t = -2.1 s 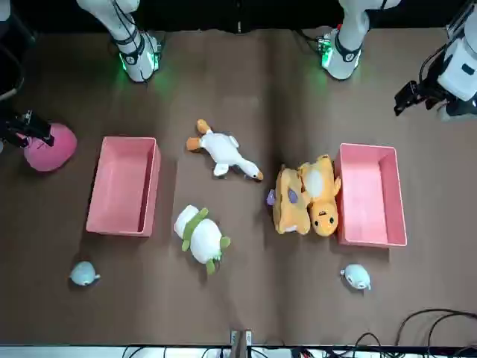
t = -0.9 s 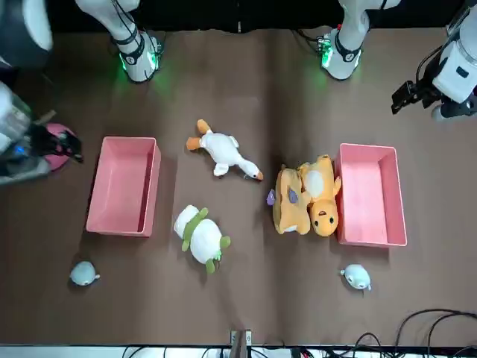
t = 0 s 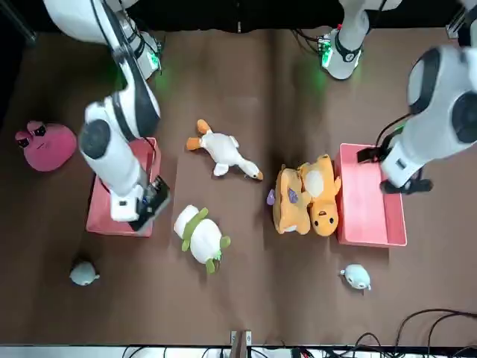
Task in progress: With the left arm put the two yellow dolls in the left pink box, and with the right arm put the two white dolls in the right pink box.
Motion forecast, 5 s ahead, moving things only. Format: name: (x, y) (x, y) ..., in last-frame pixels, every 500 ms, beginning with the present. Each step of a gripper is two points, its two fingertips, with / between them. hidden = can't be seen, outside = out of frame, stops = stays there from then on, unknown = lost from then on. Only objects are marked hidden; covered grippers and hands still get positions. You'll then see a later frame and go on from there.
white and green turtle doll: (201, 237) (201, 237) (202, 237) (203, 236) (203, 238) (176, 228) (144, 210) (120, 185) (123, 179) stops
yellow doll with purple tag: (290, 201) (290, 201) (290, 201) (290, 201) (291, 203) (300, 200) (309, 196) (333, 184) (369, 177) (383, 183) (377, 194)
yellow doll with white belly: (320, 195) (320, 195) (320, 195) (320, 195) (320, 195) (326, 194) stops
left gripper: (148, 215)/(168, 200) (179, 235)/(199, 215) (183, 236)/(203, 216) (185, 236)/(204, 217) (191, 231)/(199, 222) (160, 218)/(168, 209) (126, 197)/(133, 188) (103, 175)/(110, 166) (108, 173)/(114, 164) (112, 173)/(119, 162) (107, 178)/(118, 158)
right gripper: (359, 161)/(360, 152) (316, 180)/(324, 172) (295, 190)/(313, 187) (276, 199)/(303, 202) (284, 203)/(297, 205) (292, 198)/(306, 200) (299, 192)/(313, 194) (319, 181)/(333, 183) (357, 176)/(370, 178) (373, 186)/(387, 189) (364, 199)/(381, 203)

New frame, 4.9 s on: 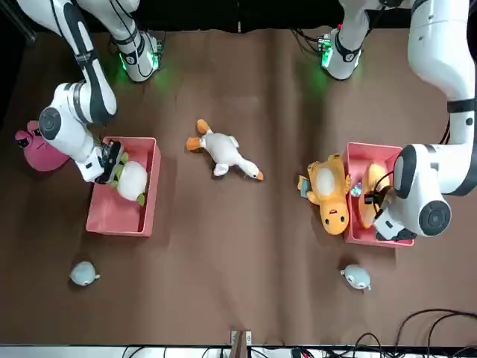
white goose doll: (223, 151) (223, 151) (223, 151) (223, 151) (223, 151) (224, 151) (222, 151) (189, 163) (151, 176) (116, 189) (119, 192)
yellow doll with white belly: (329, 193) (329, 193) (329, 193) (329, 193) (329, 193) (332, 188) (349, 181) (357, 183) (365, 186) (372, 189) (372, 189)
left gripper: (111, 175)/(121, 160) (98, 185)/(114, 154) (143, 171)/(162, 143) (197, 152)/(214, 127) (215, 156)/(231, 135) (221, 153)/(228, 143) (220, 153)/(227, 144) (185, 163)/(194, 155) (145, 175)/(155, 169) (108, 187)/(120, 182) (113, 193)/(125, 188)
right gripper: (369, 199)/(382, 202) (350, 198)/(376, 203) (316, 194)/(341, 201) (317, 199)/(343, 205) (323, 199)/(339, 203) (325, 196)/(340, 199) (343, 185)/(357, 189) (350, 187)/(365, 191) (355, 191)/(370, 195) (360, 195)/(376, 199) (362, 191)/(386, 196)

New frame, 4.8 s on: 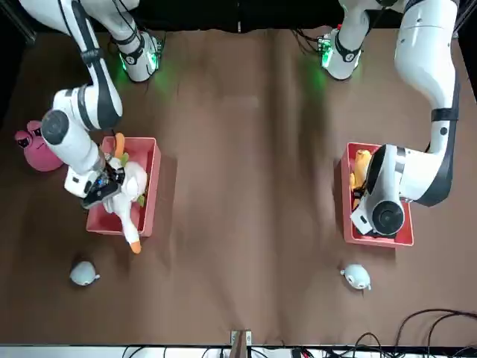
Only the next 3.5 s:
white and green turtle doll: (121, 178) (123, 177) (123, 168) stops
left gripper: (110, 191)/(122, 186) (116, 196)/(129, 190) (112, 199)/(134, 189) (85, 177)/(108, 170) (59, 155)/(81, 151) (33, 132)/(56, 131) (24, 128)/(50, 125) (23, 137)/(49, 134)
right gripper: (357, 195)/(381, 200) (372, 186)/(393, 190) (400, 181)/(401, 172) (405, 162)/(406, 150) (409, 143)/(410, 129) (414, 125)/(415, 110) (407, 122)/(409, 107) (407, 122)/(409, 107)

